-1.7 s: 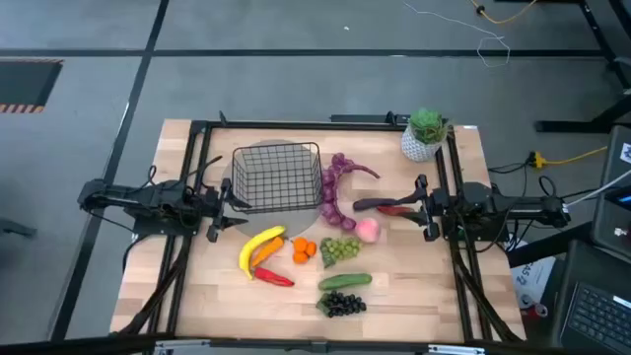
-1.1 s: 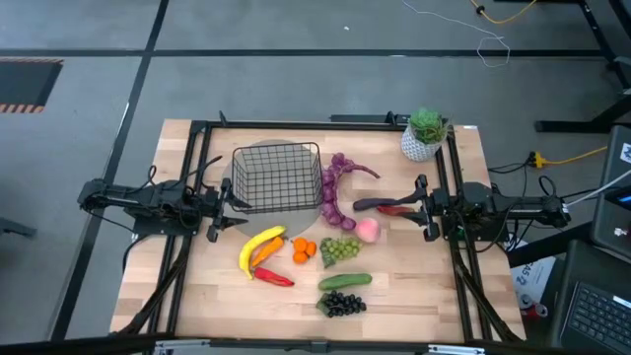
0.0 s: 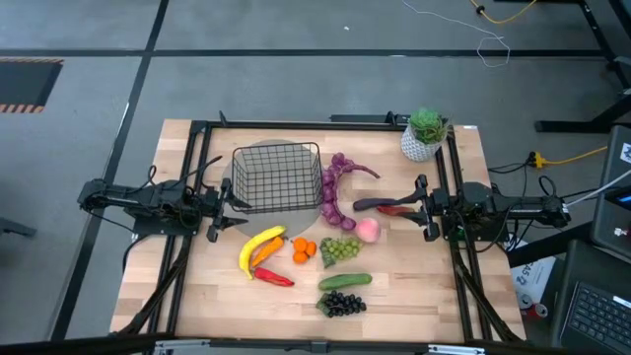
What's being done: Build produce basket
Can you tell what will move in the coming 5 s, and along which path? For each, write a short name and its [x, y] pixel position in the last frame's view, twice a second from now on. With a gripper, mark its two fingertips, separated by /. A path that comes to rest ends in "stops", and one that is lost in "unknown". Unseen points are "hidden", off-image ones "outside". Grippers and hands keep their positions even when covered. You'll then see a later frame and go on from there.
robot's left gripper: [252, 209]/[248, 221] [252, 209]/[248, 222] [252, 209]/[248, 222] [250, 202]/[248, 215] [243, 182]/[243, 196] [240, 174]/[243, 187] [241, 171]/[243, 183] [239, 166]/[241, 176] [247, 187]/[243, 196] [247, 191]/[244, 202] [248, 200]/[243, 211]
robot's right gripper: [397, 214]/[395, 203] [397, 214]/[395, 203] [396, 214]/[395, 203] [398, 213]/[395, 203] [396, 197]/[396, 188] [402, 192]/[402, 182] [410, 180]/[411, 170] [403, 197]/[401, 187] [409, 191]/[406, 184] [400, 199]/[397, 192] [401, 204]/[398, 196]

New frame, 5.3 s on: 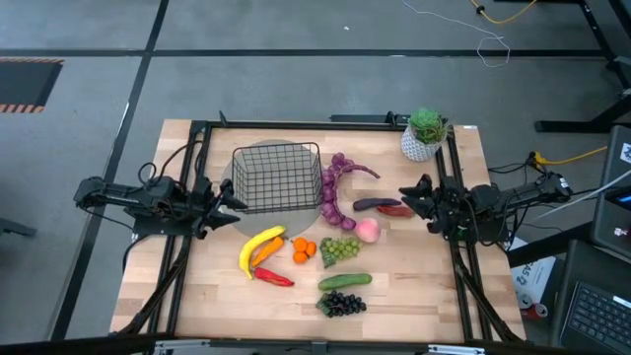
robot's left gripper: [247, 208]/[240, 219] [249, 198]/[244, 209] [252, 192]/[248, 204] [272, 195]/[271, 208] [281, 196]/[281, 209] [281, 194]/[281, 207] stops
robot's right gripper: [402, 198]/[400, 191] [401, 196]/[400, 188] [401, 191]/[401, 183] [401, 191]/[401, 183] [408, 179]/[407, 173] [404, 170]/[407, 163] [381, 184]/[386, 176] [372, 199]/[377, 192] [377, 202]/[383, 198] [383, 206]/[391, 204] [389, 215]/[397, 211]

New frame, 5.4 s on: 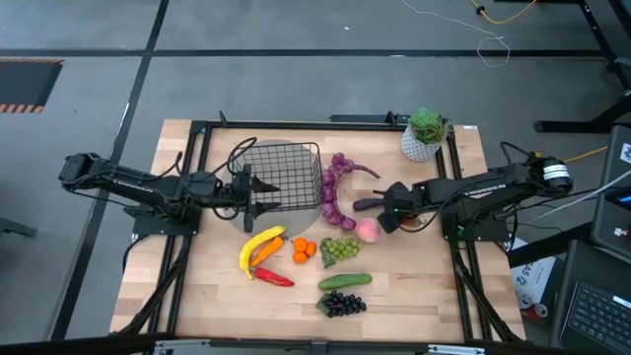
reddish sweet potato: [398, 215] [399, 218] [398, 218] [398, 218] [397, 218] [394, 220] hidden hidden hidden [354, 178] [322, 171]
robot's right gripper: [389, 217]/[396, 212] [383, 215]/[389, 209] [394, 220]/[399, 213] [398, 223]/[403, 215] [395, 228]/[399, 220] [392, 224]/[397, 217] [391, 216]/[399, 211] [391, 214]/[396, 212] [389, 204]/[390, 204] [364, 185]/[364, 185] [321, 170]/[321, 169]

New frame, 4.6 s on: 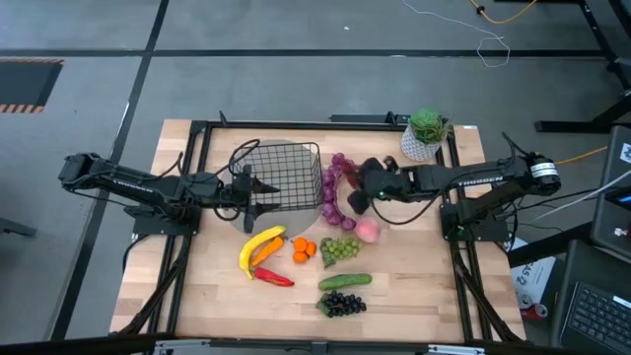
reddish sweet potato: [354, 178] [314, 170] [300, 183] [296, 197] stops
robot's right gripper: [353, 179]/[353, 178] [316, 171]/[316, 171] [304, 177]/[306, 175] [302, 179]/[307, 171] [318, 172]/[322, 164] [367, 180]/[375, 174] [370, 185]/[379, 180] [377, 183]/[385, 179] [376, 186]/[384, 181] [394, 198]/[402, 192] [390, 209]/[395, 201]

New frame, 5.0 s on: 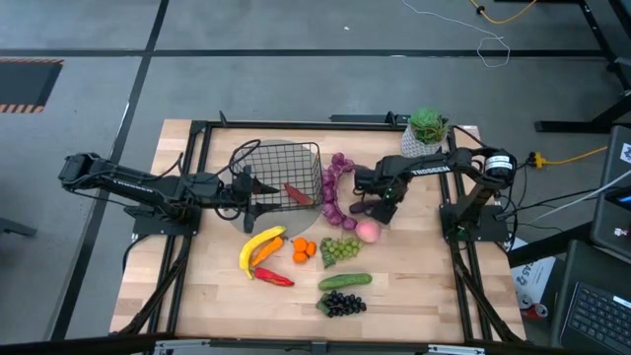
dark purple eggplant: [372, 206] [363, 206] [364, 205] [365, 204] [366, 204] [365, 204] [358, 200] [339, 185] [320, 170] [303, 160] [294, 169]
robot's left gripper: [280, 192]/[281, 205] [280, 192]/[281, 205] [280, 192]/[281, 205] [280, 192]/[281, 205] [280, 192]/[281, 205] [280, 192]/[281, 205] [280, 192]/[281, 205] [278, 189]/[278, 203] [276, 188]/[276, 202] [276, 190]/[276, 203] [269, 194]/[269, 208]
robot's right gripper: [390, 209]/[395, 201] [372, 208]/[375, 199] [372, 211]/[380, 206] [366, 203]/[373, 196] [362, 202]/[366, 194] [366, 209]/[369, 200] [362, 209]/[365, 201] [367, 202]/[367, 200] [356, 169]/[357, 167] [304, 157]/[304, 156] [284, 171]/[284, 169]

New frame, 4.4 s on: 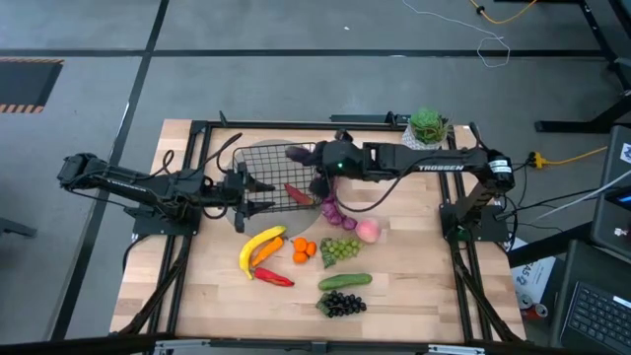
dark purple eggplant: [305, 158] [296, 167] [288, 176] [279, 185] stops
robot's left gripper: [276, 189]/[276, 203] [273, 196]/[272, 211] [255, 192]/[255, 205] [254, 192]/[255, 205] [254, 193]/[255, 206] [254, 193]/[254, 205] [256, 199]/[257, 209] [263, 212]/[262, 224] [268, 219]/[270, 229] [269, 250]/[269, 261] [273, 276]/[271, 288]
robot's right gripper: [310, 160]/[311, 159] [285, 168]/[286, 167] [275, 179]/[276, 175] [270, 181]/[275, 168] [276, 170]/[282, 156] [342, 164]/[352, 153] [378, 186]/[390, 176] [384, 200]/[394, 188] [385, 208]/[394, 195] [384, 225]/[395, 214] [376, 243]/[386, 232]

